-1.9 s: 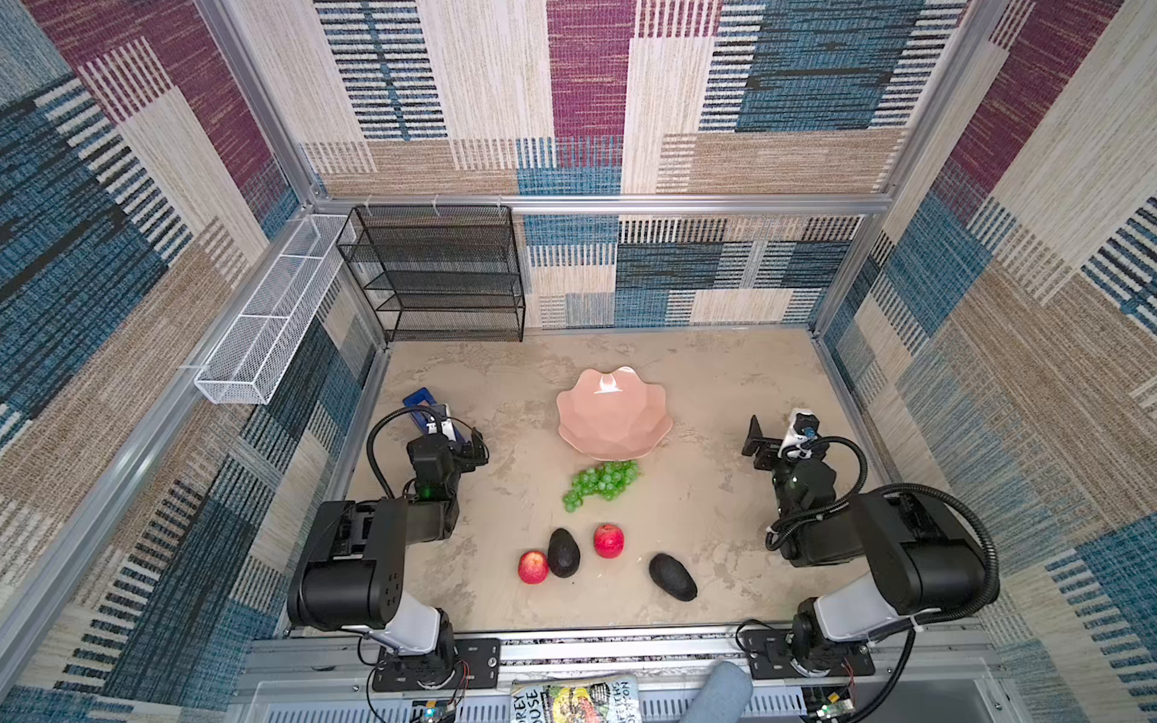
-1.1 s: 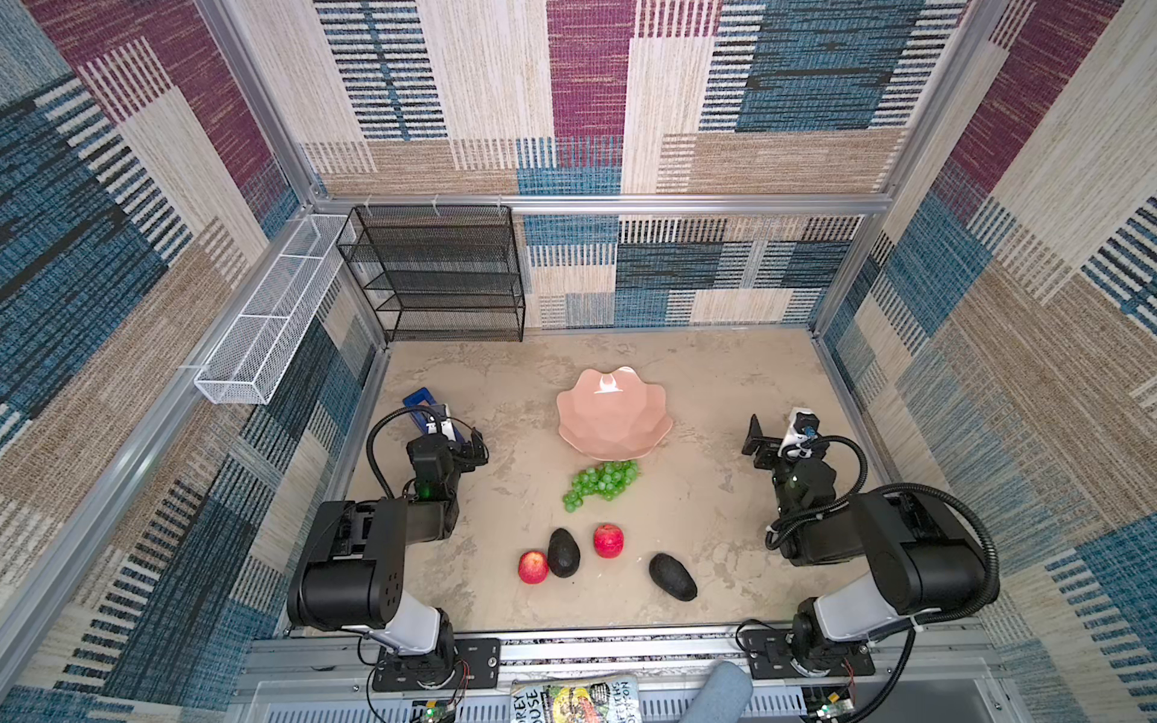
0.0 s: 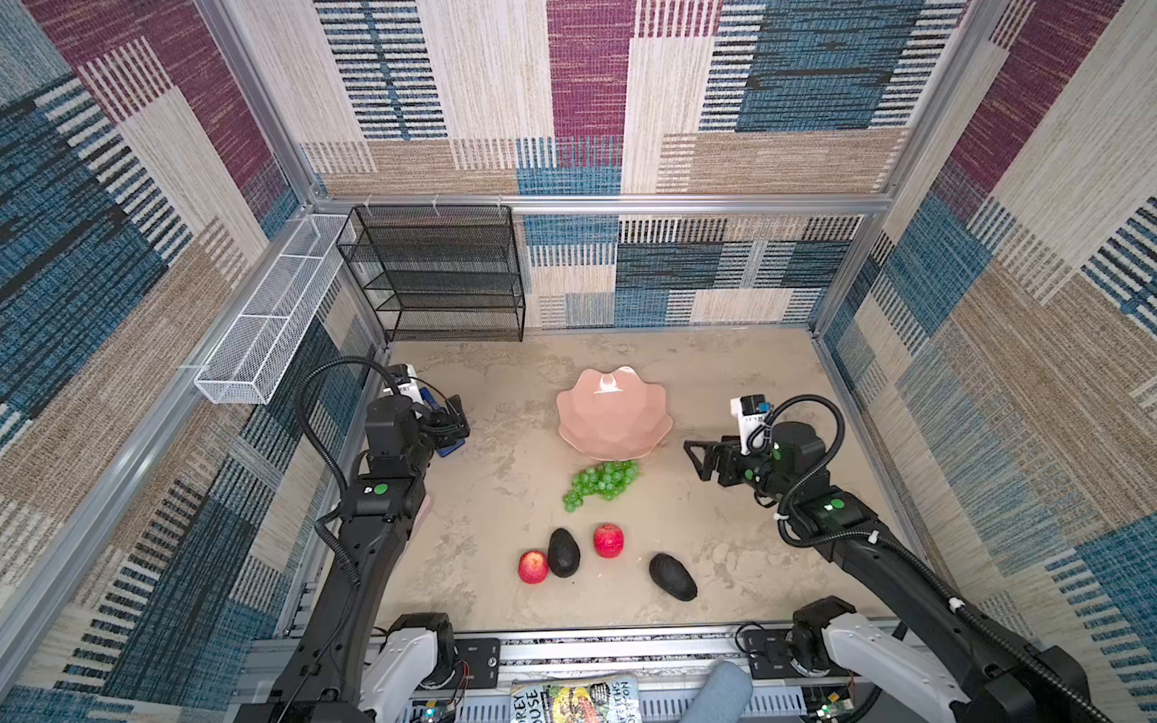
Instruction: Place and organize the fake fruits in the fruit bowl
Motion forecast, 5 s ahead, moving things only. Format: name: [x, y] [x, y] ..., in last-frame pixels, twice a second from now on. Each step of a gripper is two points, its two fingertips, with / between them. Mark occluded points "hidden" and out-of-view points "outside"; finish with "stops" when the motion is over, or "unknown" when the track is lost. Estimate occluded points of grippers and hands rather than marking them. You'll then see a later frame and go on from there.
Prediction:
dark avocado: [673, 577] [673, 577] [670, 563] [653, 491] [623, 402] [613, 407] stops
red-yellow apple: [533, 568] [533, 568] [533, 568] [533, 568] [533, 568] [533, 568] [533, 568] [533, 556] [532, 531] [580, 419] [595, 427]
robot's left gripper: [409, 410]/[458, 399] [411, 417]/[460, 404] [410, 419]/[459, 405] [409, 421]/[459, 407] [427, 450]/[472, 437] [487, 525]/[524, 511] [492, 564]/[532, 550] [513, 563]/[545, 553] [522, 523]/[539, 518] [573, 411]/[588, 410] [591, 418]/[605, 417]
robot's right gripper: [685, 445]/[720, 440] [643, 545]/[682, 533] [652, 577]/[685, 568] [643, 461]/[669, 461] [606, 394]/[628, 390] [596, 402]/[619, 396] [597, 365]/[635, 358] [616, 378]/[655, 372] [622, 414]/[660, 407] [628, 487]/[667, 477] [623, 509]/[661, 498]

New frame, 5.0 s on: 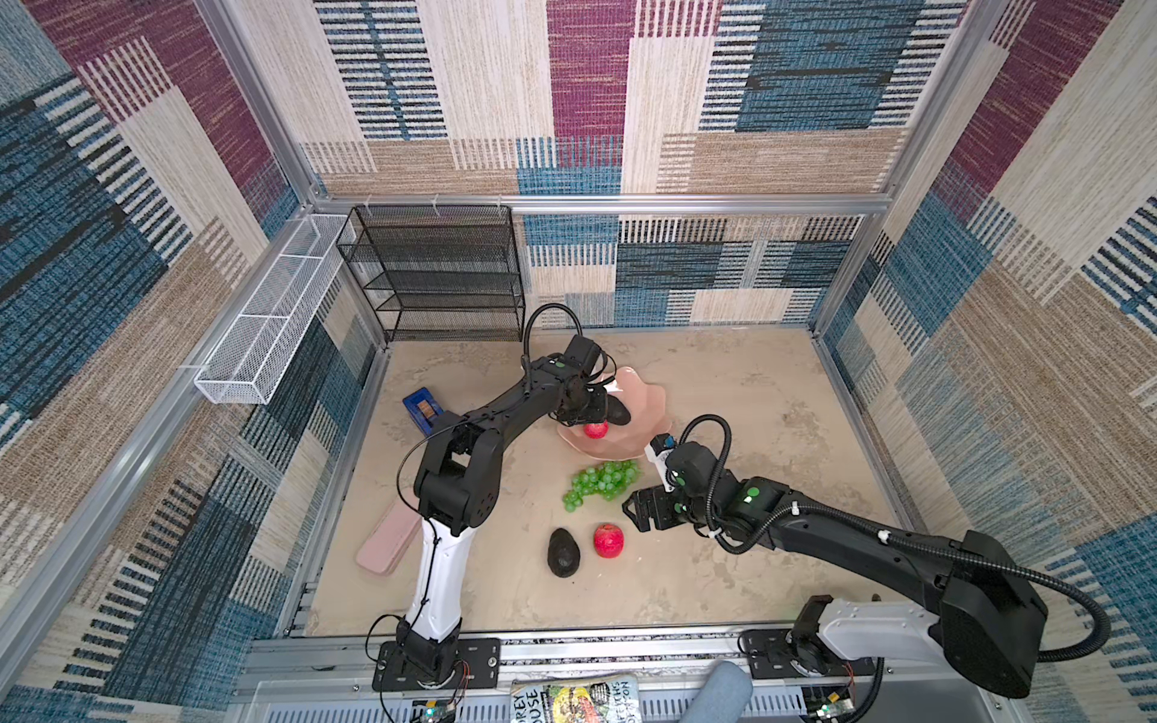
red apple: [607, 540] [607, 540] [609, 538] [611, 535] hidden hidden [625, 427] stops
dark avocado: [564, 553] [564, 553] [564, 553] [564, 553] [564, 553] [564, 553] [564, 553] [565, 547] [568, 499] [577, 433] [588, 415]
robot's left gripper: [591, 418]/[605, 417] [585, 412]/[617, 409] [528, 381]/[565, 373] [480, 439]/[518, 428] [493, 483]/[527, 473] [522, 528]/[555, 520] [538, 549]/[574, 545] [545, 559]/[580, 556] [556, 512]/[582, 513] [567, 430]/[592, 432] [577, 419]/[600, 422]
robot's right gripper: [623, 509]/[661, 498] [599, 531]/[635, 515] [594, 543]/[622, 530] [616, 488]/[640, 482] [631, 408]/[653, 404] [621, 421]/[642, 417] [613, 405]/[645, 399] [628, 375]/[670, 369] [639, 383]/[682, 379] [651, 391]/[693, 387] [650, 396]/[692, 392]

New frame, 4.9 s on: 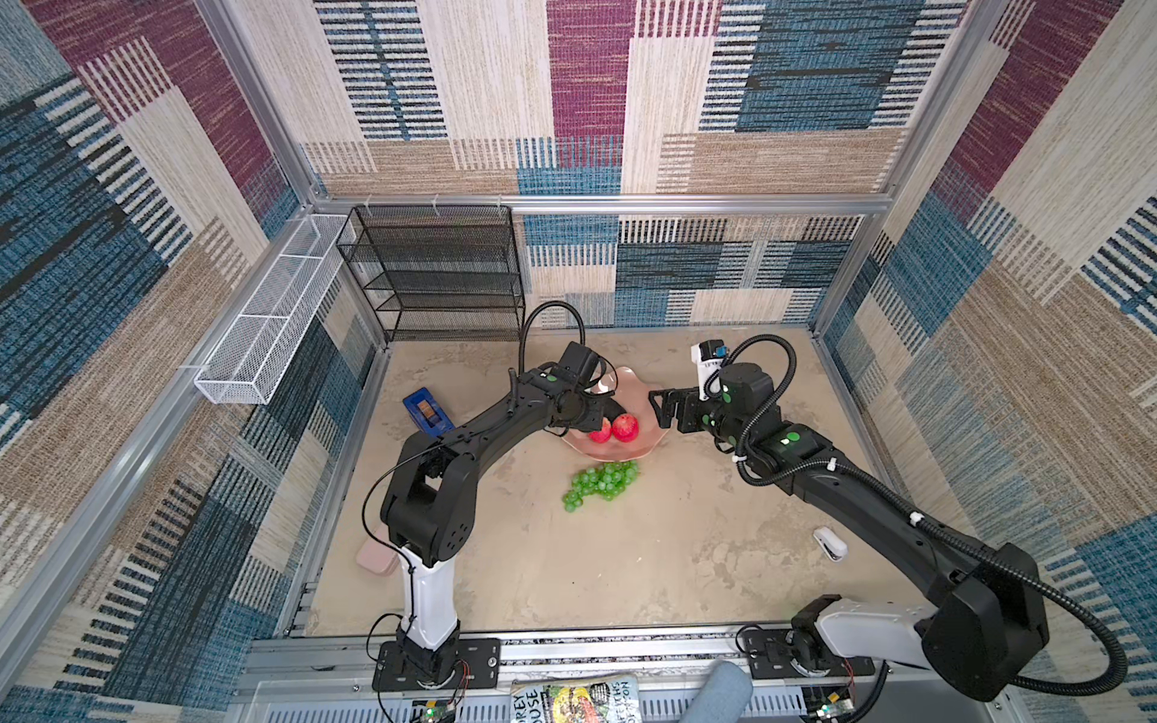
red-yellow apple: [598, 430] [602, 432] [624, 430] [624, 430] [624, 430] [624, 430] [624, 430] [622, 427] hidden hidden [620, 430]
green grape bunch: [600, 483] [600, 483] [600, 483] [600, 483] [599, 483] [576, 489] [572, 490] [565, 484] [561, 458] [558, 429] [585, 416]
robot's left gripper: [577, 416]/[601, 419] [569, 423]/[597, 425] [560, 402]/[595, 403] [509, 377]/[552, 375] [473, 401]/[518, 396] [465, 411]/[510, 405] [459, 416]/[505, 409] [450, 422]/[496, 414] [447, 424]/[493, 416] [436, 427]/[482, 417] [433, 430]/[480, 419]
robot's right gripper: [650, 395]/[693, 391] [650, 399]/[692, 394] [638, 455]/[675, 444] [617, 496]/[654, 480] [604, 489]/[639, 470] [583, 523]/[610, 498] [589, 506]/[622, 484] [570, 497]/[598, 476] [568, 491]/[580, 481] [557, 437]/[568, 428] [599, 397]/[610, 391]

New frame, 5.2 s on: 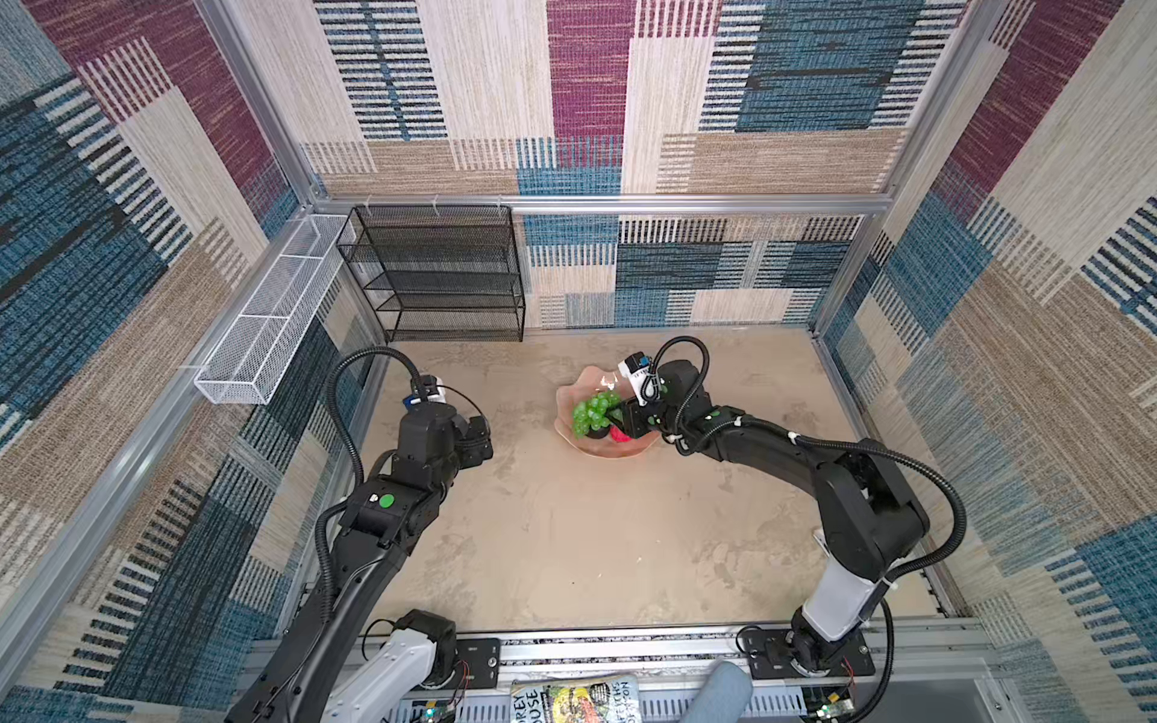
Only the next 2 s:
green grape bunch: [598, 412] [611, 433] stops
robot's left gripper: [434, 432]/[480, 421] [434, 431]/[480, 419] [418, 465]/[467, 454] [422, 453]/[468, 445] [422, 441]/[467, 433]
robot's right gripper: [604, 413]/[616, 407] [609, 406]/[642, 393] [676, 382]/[720, 375] [750, 422]/[800, 429] [747, 423]/[794, 425]

